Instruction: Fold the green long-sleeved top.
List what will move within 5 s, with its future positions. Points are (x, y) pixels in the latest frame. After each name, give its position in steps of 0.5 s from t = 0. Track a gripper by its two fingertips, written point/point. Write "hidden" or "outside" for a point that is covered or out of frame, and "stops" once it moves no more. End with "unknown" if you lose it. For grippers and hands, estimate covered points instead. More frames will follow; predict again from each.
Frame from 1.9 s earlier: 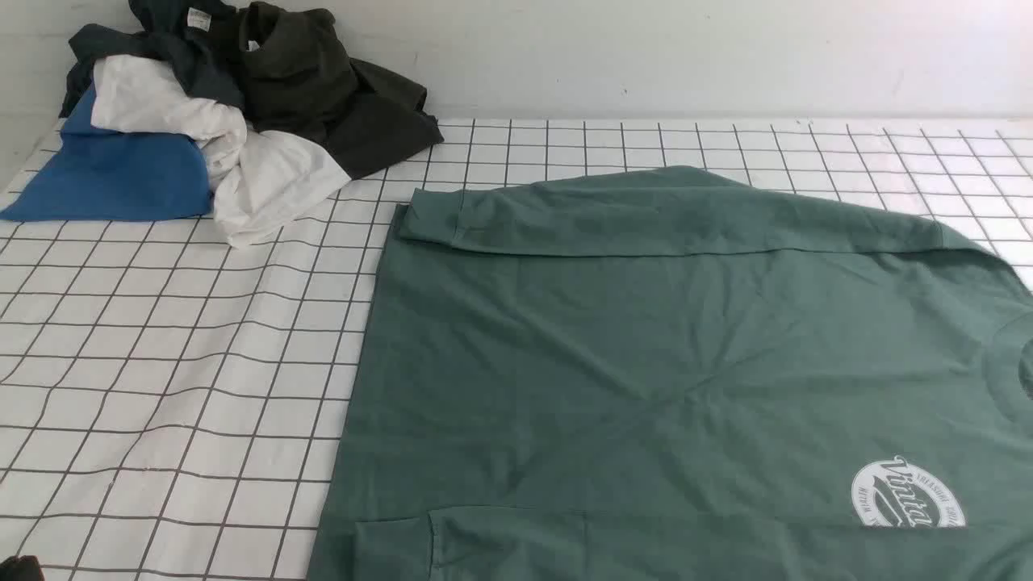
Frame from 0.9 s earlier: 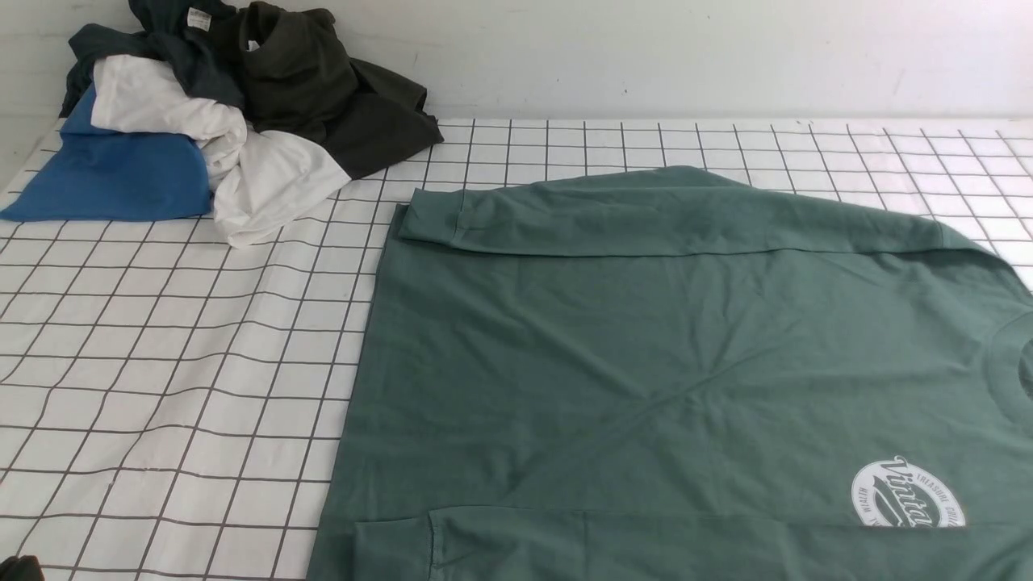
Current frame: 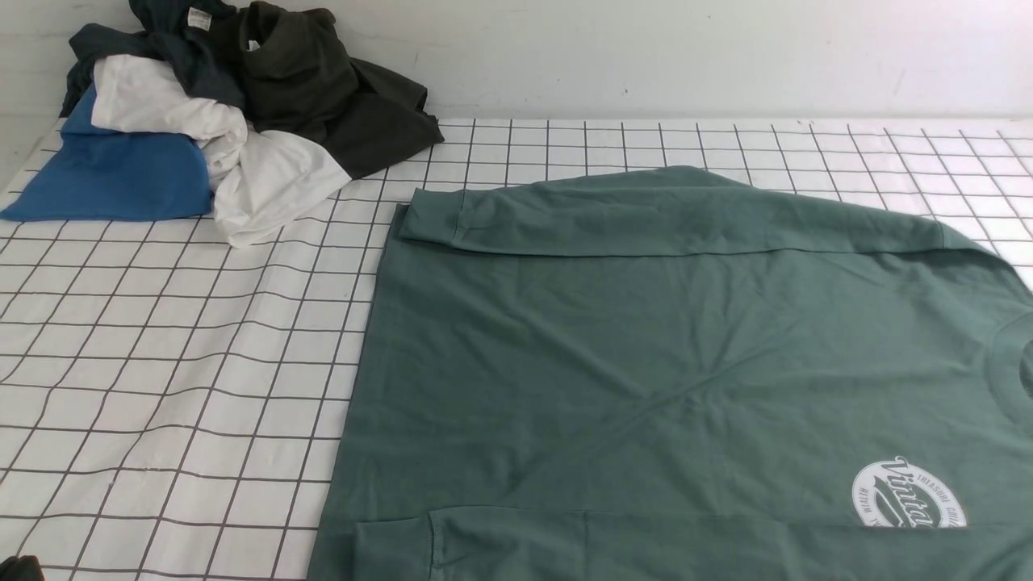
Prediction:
robot's left gripper: (27, 576)/(28, 576) (27, 576)/(28, 576) (23, 575)/(23, 575) (87, 526)/(87, 526) (100, 496)/(100, 496) (178, 497)/(181, 499) (340, 525)/(391, 566) (365, 535)/(401, 562) (412, 426)/(415, 428) (396, 270)/(399, 271) (375, 219)/(423, 234)
robot's right gripper: outside outside outside outside outside outside (960, 546)/(960, 546) (965, 545)/(965, 545) (977, 542)/(977, 542) (1009, 532)/(1009, 532) (996, 369)/(996, 369)

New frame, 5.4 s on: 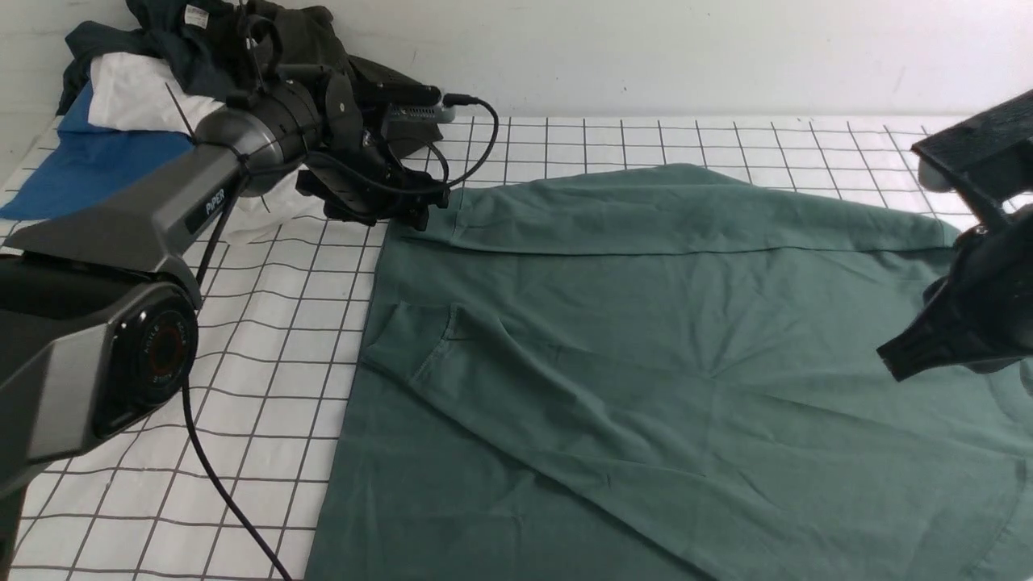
green long-sleeved top: (704, 400) (704, 400) (704, 400) (704, 400) (704, 400) (701, 408) (697, 421) stops
robot's left gripper: (386, 217)/(429, 222) (427, 214)/(456, 217) (417, 217)/(447, 222) (408, 225)/(452, 232) (426, 230)/(429, 230) (387, 224)/(390, 225) (330, 401)/(340, 403) (363, 458)/(402, 502) outside outside outside
robot's right gripper: (930, 350)/(930, 350) (917, 356)/(917, 356) (917, 356)/(917, 356) (917, 356)/(917, 356) (916, 355)/(916, 355) (991, 330)/(991, 330) (1010, 359)/(1010, 359) (936, 455)/(936, 455) (920, 469)/(920, 469) stops

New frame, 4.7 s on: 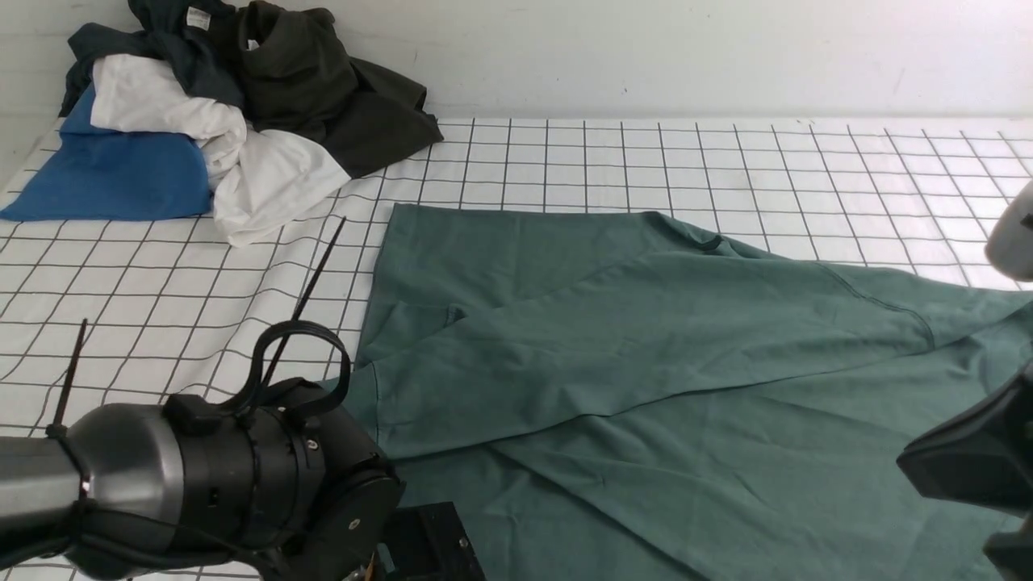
robot's left gripper: outside outside (328, 557)/outside outside outside outside outside outside outside outside outside
robot's right gripper: (918, 471)/(918, 471) (917, 471)/(917, 471) (917, 471)/(917, 471) (917, 471)/(917, 471) (916, 472)/(916, 472) (916, 472)/(916, 472) (916, 472)/(916, 472) (929, 462)/(929, 462) (937, 457)/(937, 456) (925, 464)/(925, 464) (924, 465)/(924, 465)

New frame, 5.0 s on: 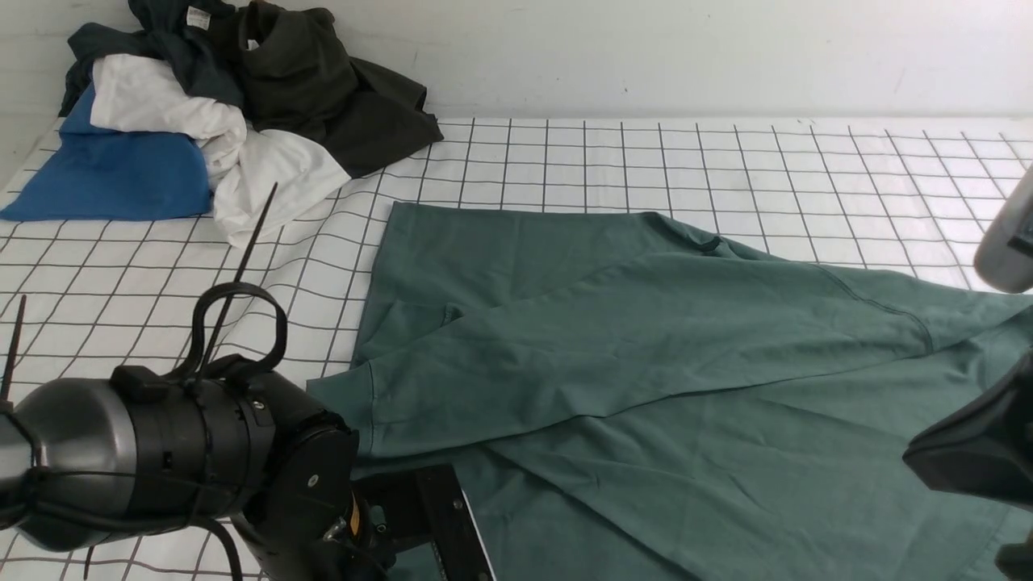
green long-sleeved top: (696, 423) (693, 424) (692, 424) (686, 428) (678, 432) (678, 432) (675, 424) (660, 387) (651, 338) (650, 301) (654, 308)
robot's left gripper: outside outside outside outside outside outside outside (328, 526)/(329, 529) (315, 262)/(316, 264) (349, 194)/(350, 195) (341, 176)/(373, 200)
robot's right gripper: (924, 465)/(924, 465) (920, 468)/(920, 467) (919, 468)/(919, 468) (948, 500)/(949, 498) outside/(981, 570) outside outside (971, 452)/(972, 451) (930, 289)/(931, 289) (851, 216)/(851, 215) (885, 208)/(920, 198)

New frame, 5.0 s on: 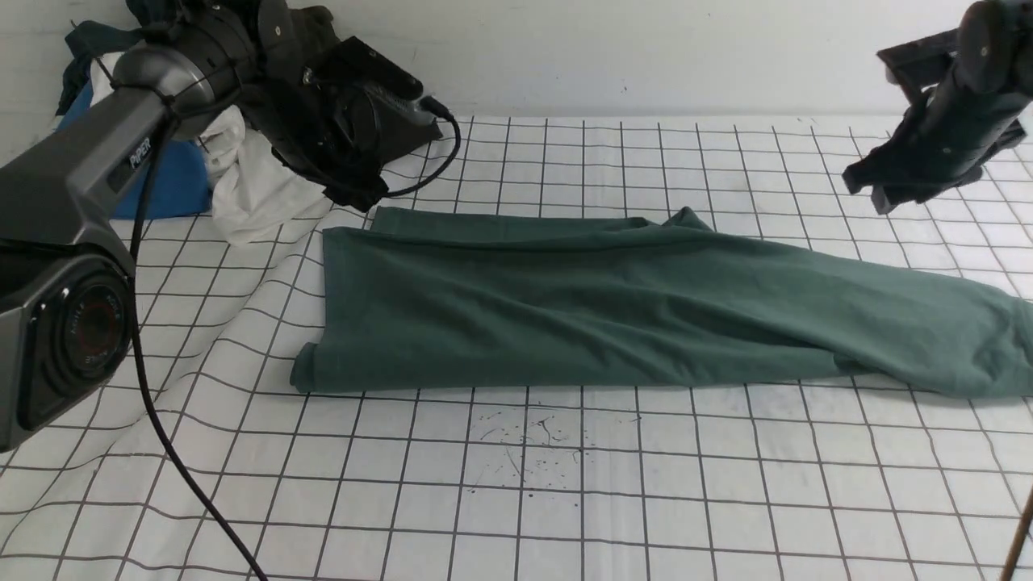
green long-sleeved top: (654, 308) (654, 308) (653, 308) (655, 305) (721, 279) (697, 285) (649, 299) (602, 313) stops
robot's left gripper: (341, 176)/(373, 200) (351, 174)/(372, 185) (390, 180)/(390, 180) (390, 180)/(390, 180) (390, 180)/(390, 180) (231, 3)/(231, 3) outside (84, 224)/(84, 224) (46, 521)/(46, 521) outside outside
robot's right gripper: (885, 208)/(920, 198) (1023, 203)/outside (994, 345)/outside (993, 348)/(1021, 350) outside (522, 150)/(525, 149) (426, 99)/(482, 77) (688, 119)/(690, 118) (865, 233)/(865, 233) outside outside

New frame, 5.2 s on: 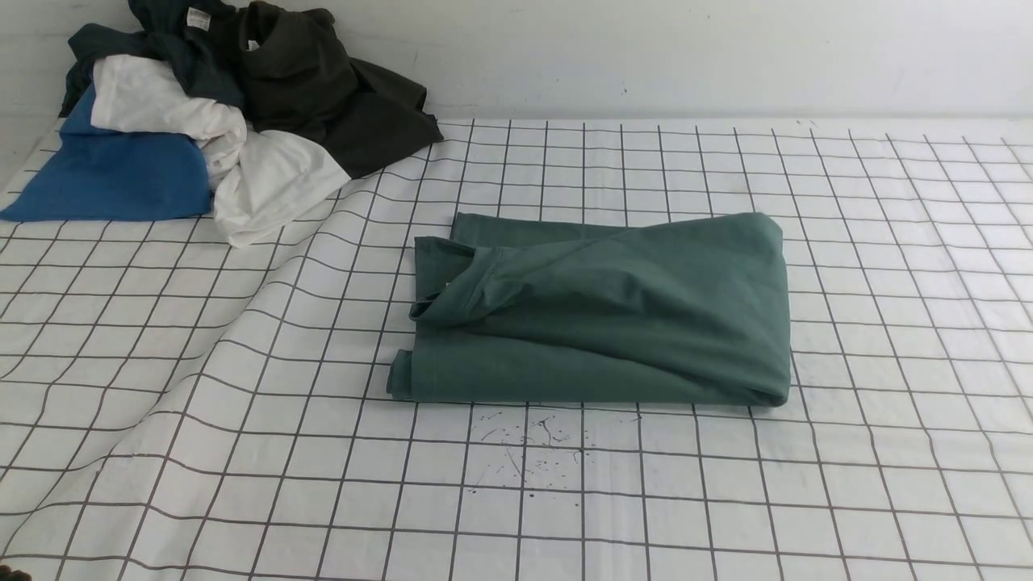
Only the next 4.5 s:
robot's left gripper: outside outside outside outside outside outside (8, 576)/(8, 576) stops

